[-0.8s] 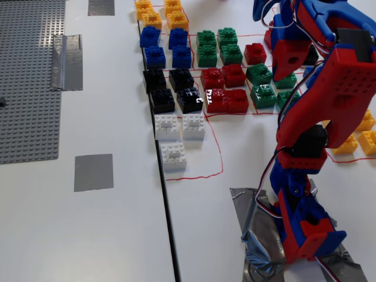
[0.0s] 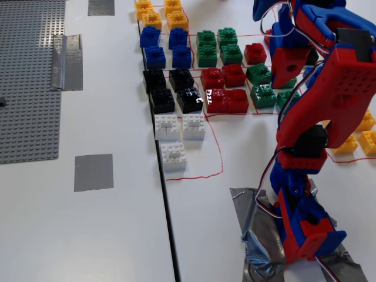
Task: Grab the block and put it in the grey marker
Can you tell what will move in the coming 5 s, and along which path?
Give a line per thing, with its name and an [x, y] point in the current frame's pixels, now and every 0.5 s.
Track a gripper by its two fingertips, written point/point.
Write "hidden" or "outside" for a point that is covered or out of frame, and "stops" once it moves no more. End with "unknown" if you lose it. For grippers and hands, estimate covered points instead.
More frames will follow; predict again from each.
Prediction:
white block: [173, 156] [173, 156] [173, 156] [173, 156] [173, 156] [173, 156] [173, 156] [174, 157] [163, 148] [138, 136] [114, 133]
red and blue gripper: [272, 82]/[273, 88] [250, 79]/[251, 86] [221, 83]/[224, 91] [190, 105]/[199, 126] [178, 120]/[195, 150] [170, 133]/[191, 164] [165, 143]/[187, 173] [164, 146]/[182, 170] [154, 136]/[172, 159] [125, 130]/[151, 145] [97, 134]/[131, 139]

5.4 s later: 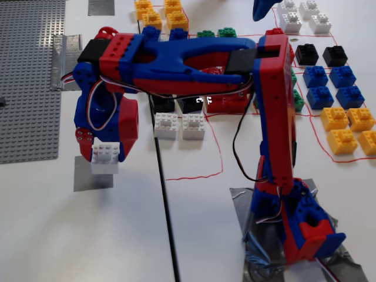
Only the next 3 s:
white block: [105, 157] [102, 162] [99, 166] [96, 170] stops
red and blue gripper: [90, 161]/[122, 161] [82, 163]/[117, 163] [75, 165]/[113, 166] [68, 167]/[108, 168] [100, 112]/[106, 116] [159, 39]/[162, 42] [244, 29]/[246, 33]

